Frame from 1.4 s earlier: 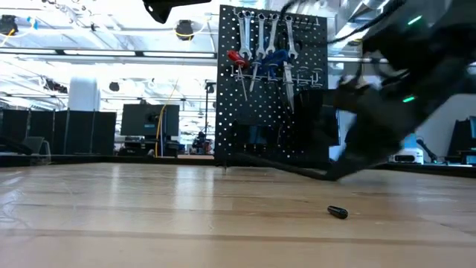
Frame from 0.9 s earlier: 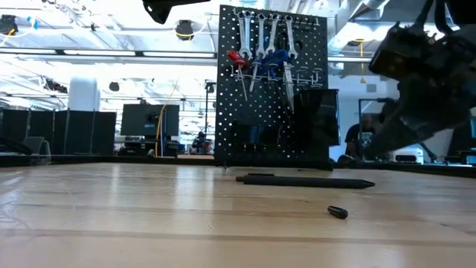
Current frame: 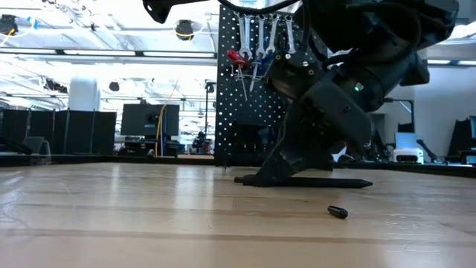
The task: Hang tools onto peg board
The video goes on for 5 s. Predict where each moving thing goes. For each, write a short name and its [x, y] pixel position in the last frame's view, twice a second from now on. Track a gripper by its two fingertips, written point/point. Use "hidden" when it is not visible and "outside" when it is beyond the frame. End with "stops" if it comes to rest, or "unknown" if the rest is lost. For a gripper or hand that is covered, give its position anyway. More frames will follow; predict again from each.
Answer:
black pen: [303, 182] [322, 101] [330, 56] [323, 65] [319, 70] hidden hidden hidden hidden hidden hidden
robot's left gripper: outside outside outside outside outside outside outside outside outside [124, 18]/[124, 18] [118, 47]/[118, 47]
robot's right gripper: [267, 217]/[266, 212] [294, 119]/[294, 119] [320, 10]/[320, 11] [316, 43]/[317, 44] [312, 46]/[314, 48] [307, 46]/[313, 50] [308, 47]/[309, 53] outside outside [408, 18]/[402, 23] [430, 15]/[421, 20]

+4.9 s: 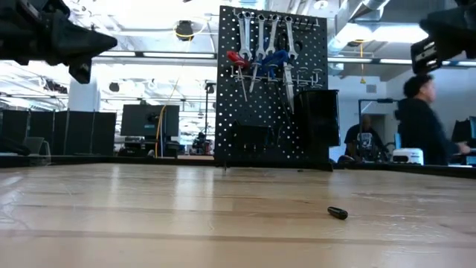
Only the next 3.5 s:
robot's left gripper: [118, 49]/[118, 49] [118, 42]/[118, 42] [113, 59]/[113, 59] [115, 66]/[115, 66] stops
robot's right gripper: [427, 25]/[419, 30] [396, 41]/[394, 42] [377, 68]/[376, 69] [374, 73]/[373, 74] stops

